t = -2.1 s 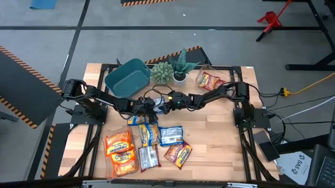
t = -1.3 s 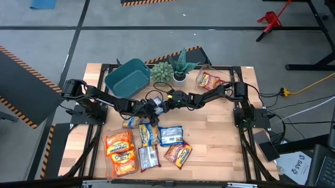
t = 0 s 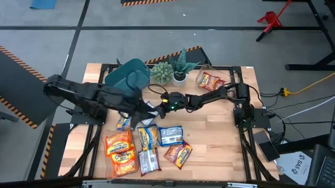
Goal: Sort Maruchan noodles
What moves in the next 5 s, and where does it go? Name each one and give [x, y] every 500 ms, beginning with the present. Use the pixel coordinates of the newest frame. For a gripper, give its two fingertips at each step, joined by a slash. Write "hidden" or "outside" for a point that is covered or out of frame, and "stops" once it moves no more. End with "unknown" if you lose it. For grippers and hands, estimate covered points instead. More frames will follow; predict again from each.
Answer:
blue and white noodle packet: [149, 113] [143, 100] [140, 87] [139, 77] [140, 71] [143, 73] stops
robot's left gripper: [156, 111]/[156, 116] [138, 96]/[138, 102] [125, 84]/[124, 90] [124, 82]/[124, 88] [124, 81]/[124, 87] [124, 81]/[124, 88] [125, 85]/[127, 91] [132, 103]/[134, 109] [141, 116]/[142, 121] [137, 115]/[141, 119] [130, 114]/[135, 117]
robot's right gripper: [153, 109]/[153, 109] [146, 97]/[146, 97] [141, 78]/[141, 78] [137, 69]/[137, 69] [142, 65]/[142, 65] [136, 75]/[138, 68] [141, 77]/[143, 69] [163, 72]/[165, 62] [197, 94]/[196, 85] [191, 129]/[188, 120] [193, 135]/[189, 126]

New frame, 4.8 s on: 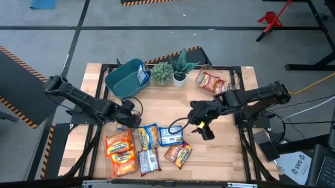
blue and yellow noodle packet: [128, 119] [127, 121] [132, 120] [139, 118] [144, 116] [149, 114] [162, 114] stops
robot's left gripper: [133, 115]/[138, 118] [129, 115]/[134, 117] [135, 116]/[141, 119] [158, 110]/[162, 113] [139, 111]/[144, 114] [143, 117]/[148, 120] [159, 114]/[164, 117] [152, 114]/[156, 117] [152, 118]/[156, 121] stops
robot's right gripper: [192, 133]/[189, 124] [193, 135]/[189, 126] [193, 135]/[189, 126] [191, 135]/[188, 125] [191, 133]/[188, 124] [190, 134]/[187, 124] [186, 112]/[189, 103] [180, 122]/[184, 115] [177, 114]/[181, 108] [172, 114]/[175, 109] [170, 113]/[174, 109]

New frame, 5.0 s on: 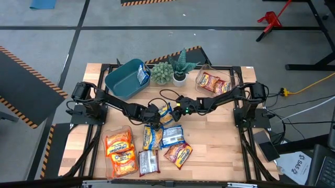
blue and yellow noodle packet: [164, 115] [164, 115] [165, 115] [165, 114] [158, 111] [152, 108] [143, 93] [135, 80] [133, 80] [131, 82] [130, 83]
robot's left gripper: [151, 119]/[155, 122] [152, 119]/[156, 122] [155, 116]/[159, 120] [156, 114]/[160, 118] [155, 113]/[159, 117] [148, 101]/[151, 104] [138, 92]/[139, 95] [137, 92]/[139, 96] [137, 92]/[139, 96] [136, 97]/[138, 101] [143, 112]/[145, 117]
robot's right gripper: [170, 113]/[174, 109] [166, 116]/[172, 110] [164, 116]/[169, 112] [166, 116]/[169, 114] [166, 115]/[167, 115] [155, 109]/[156, 107] [142, 80]/[144, 78] [140, 74]/[141, 72] [137, 77]/[141, 71] [145, 68]/[150, 60] [183, 62]/[188, 53]

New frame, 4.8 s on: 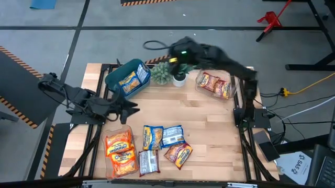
blue and yellow noodle packet: [153, 138] [153, 138] [154, 137] [156, 133] [158, 127] [160, 123] [161, 122] [161, 122] [162, 123] [162, 125] [152, 122]
blue and white noodle packet: [172, 136] [172, 136] [173, 136] [174, 135] [176, 134] [176, 132] [177, 132] [178, 131] stops
robot's left gripper: [138, 105]/[140, 109] [153, 124]/[155, 129] [154, 132]/[157, 137] [153, 128]/[156, 132] [156, 118]/[159, 122] [156, 115]/[160, 119] [158, 115]/[161, 118] [158, 115]/[162, 118] [158, 116]/[162, 119] [158, 115]/[161, 118] [150, 97]/[152, 99]
robot's right gripper: [167, 59]/[172, 50] [197, 77]/[202, 68] [202, 109]/[206, 100] [198, 131]/[201, 123] [190, 130]/[191, 121] [173, 135]/[172, 126] [163, 140]/[162, 128] [161, 133]/[161, 122] [163, 128]/[162, 121] [163, 129]/[163, 128] [155, 124]/[154, 124]

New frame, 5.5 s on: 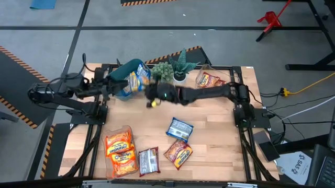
blue and yellow noodle packet: [139, 82] [132, 76] [131, 80] [131, 84] [131, 86] [131, 85] [131, 85] [131, 85] [128, 87] stops
robot's right gripper: [140, 88]/[141, 87] [132, 77]/[132, 77] [132, 79]/[132, 78] [125, 85]/[128, 79] [130, 92]/[131, 84] [131, 93]/[132, 85] [134, 86]/[134, 85] [133, 76]/[133, 75] [128, 90]/[129, 84] [131, 94]/[132, 85] [131, 91]/[131, 90]

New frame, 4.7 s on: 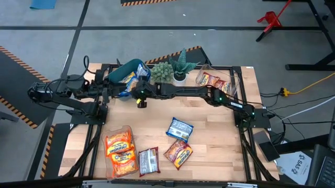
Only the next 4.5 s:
robot's left gripper: [128, 84]/[128, 87] [127, 84]/[128, 87] [127, 84]/[128, 86] [132, 88]/[133, 91] [160, 114]/[162, 119] [171, 126]/[173, 130] stops
robot's right gripper: [134, 92]/[134, 87] [130, 94]/[130, 93] [130, 84]/[130, 82] [162, 89]/[163, 85] [196, 100]/[197, 96] [206, 133]/[207, 127] [200, 133]/[203, 124] [198, 136]/[197, 126] [190, 135]/[187, 127] [184, 132]/[182, 125]

